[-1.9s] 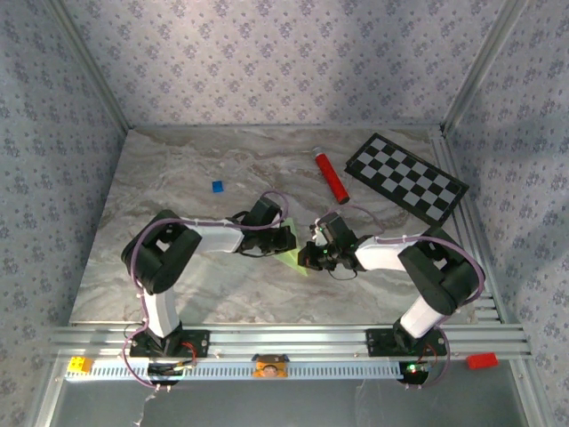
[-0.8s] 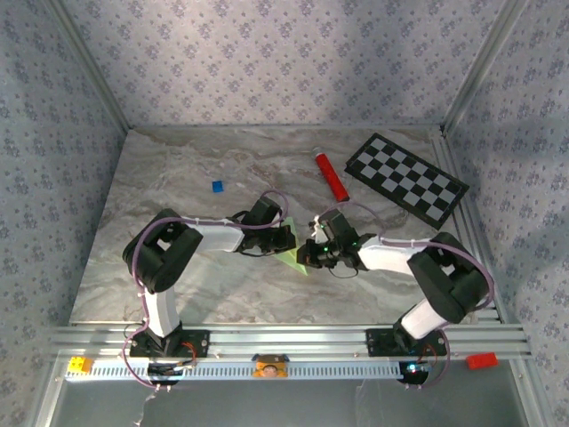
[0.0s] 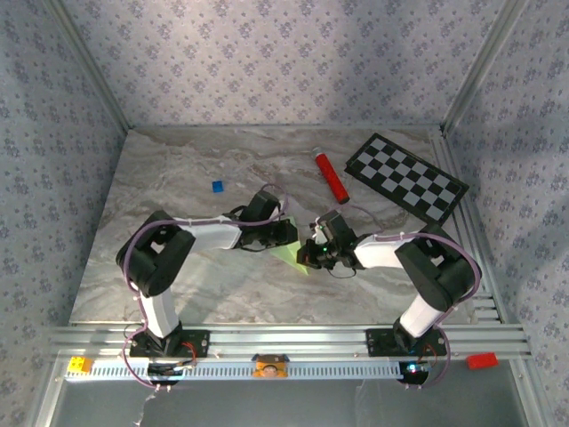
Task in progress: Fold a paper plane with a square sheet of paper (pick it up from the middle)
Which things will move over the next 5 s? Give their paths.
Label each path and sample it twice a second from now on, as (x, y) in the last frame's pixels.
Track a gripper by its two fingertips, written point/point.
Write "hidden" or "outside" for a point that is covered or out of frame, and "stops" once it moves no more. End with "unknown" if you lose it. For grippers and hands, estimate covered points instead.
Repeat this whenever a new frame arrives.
robot's left gripper: (295, 239)/(297, 238) (293, 241)/(294, 241) (291, 242)/(292, 241) (292, 241)/(292, 241) (290, 239)/(291, 239) (287, 232)/(287, 232) (279, 224)/(280, 224) (273, 216)/(273, 215) (266, 206)/(268, 205) (287, 233)/(288, 233) (286, 235)/(287, 235)

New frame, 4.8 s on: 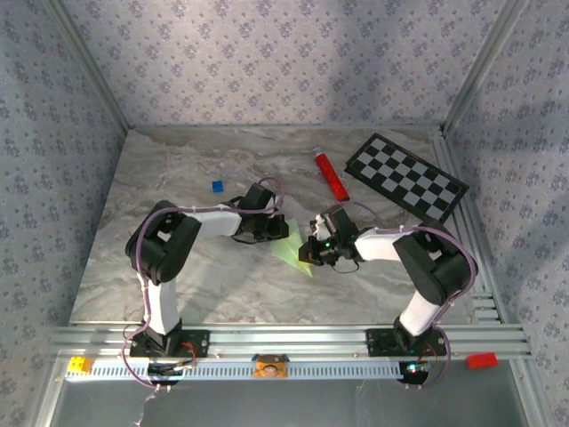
robot's right gripper: (298, 259)/(298, 259) (288, 245)/(288, 245) (296, 255)/(297, 255) (310, 270)/(310, 270) (311, 264)/(312, 264) (313, 274)/(314, 275) (315, 268)/(322, 272) (313, 271)/(320, 276) (312, 272)/(318, 276) (309, 270)/(314, 274) (304, 263)/(309, 266)

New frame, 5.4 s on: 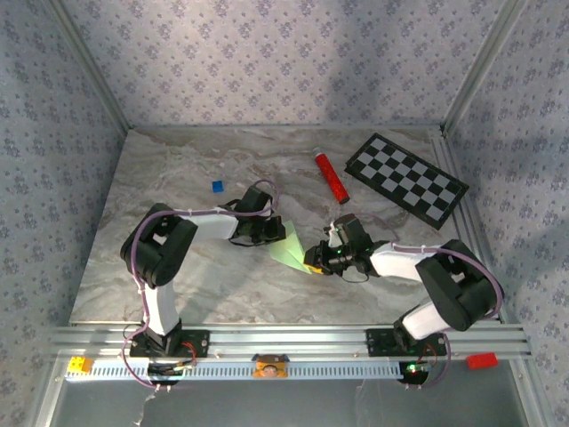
light green folded paper: (288, 246) (293, 242) (301, 237) (313, 219) (315, 214) (304, 226) (290, 241) stops
robot's left gripper: (283, 238)/(284, 237) (282, 237)/(286, 235) (272, 223)/(282, 221) (253, 222)/(266, 219) (237, 222)/(251, 217) (223, 222)/(237, 215) (217, 225)/(232, 217) (227, 233)/(240, 226) (238, 235)/(250, 229) (265, 230)/(267, 229) (278, 231)/(280, 230)
robot's right gripper: (303, 262)/(307, 265) (305, 263)/(305, 263) (316, 257)/(316, 257) (325, 243)/(325, 243) (343, 234)/(343, 234) (320, 257)/(321, 257) (286, 276)/(293, 270) (295, 255)/(296, 255) (290, 263)/(290, 263) stops

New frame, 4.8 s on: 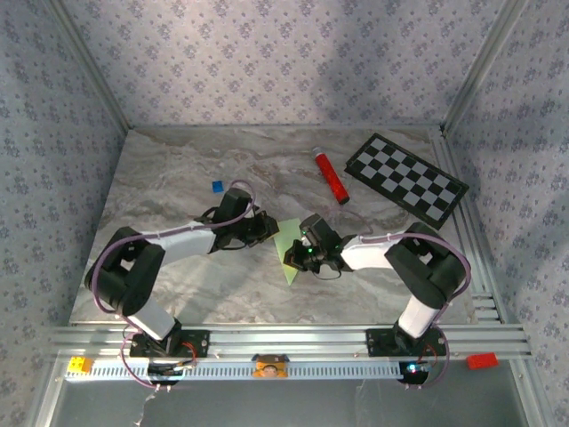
robot's left gripper: (278, 230)/(279, 230) (280, 229)/(282, 228) (280, 229)/(282, 228) (281, 231)/(282, 230) (283, 231)/(284, 230) (288, 235)/(289, 234) (285, 244)/(286, 243) stops
robot's right gripper: (285, 262)/(286, 262) (286, 262)/(287, 263) (287, 260)/(288, 261) (285, 264)/(286, 265) (305, 248)/(309, 251) (313, 250)/(318, 254) (309, 251)/(316, 256) (307, 251)/(314, 257) (304, 248)/(311, 254) (301, 244)/(307, 249) (300, 241)/(305, 246)

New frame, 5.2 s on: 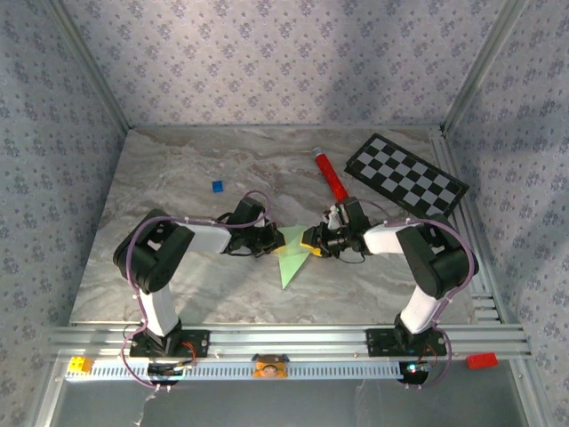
light green folded paper: (293, 251) (293, 251) (296, 248) (299, 245) (303, 242) stops
robot's left gripper: (284, 245)/(285, 245) (284, 245)/(285, 245) (284, 245)/(285, 245) (279, 242)/(286, 239) (282, 245)/(291, 246) (292, 259)/(301, 265) (290, 261)/(297, 266) stops
robot's right gripper: (301, 243)/(306, 248) (300, 238)/(306, 242) (300, 240)/(304, 244) (304, 240)/(304, 241) (315, 237)/(315, 237) stops

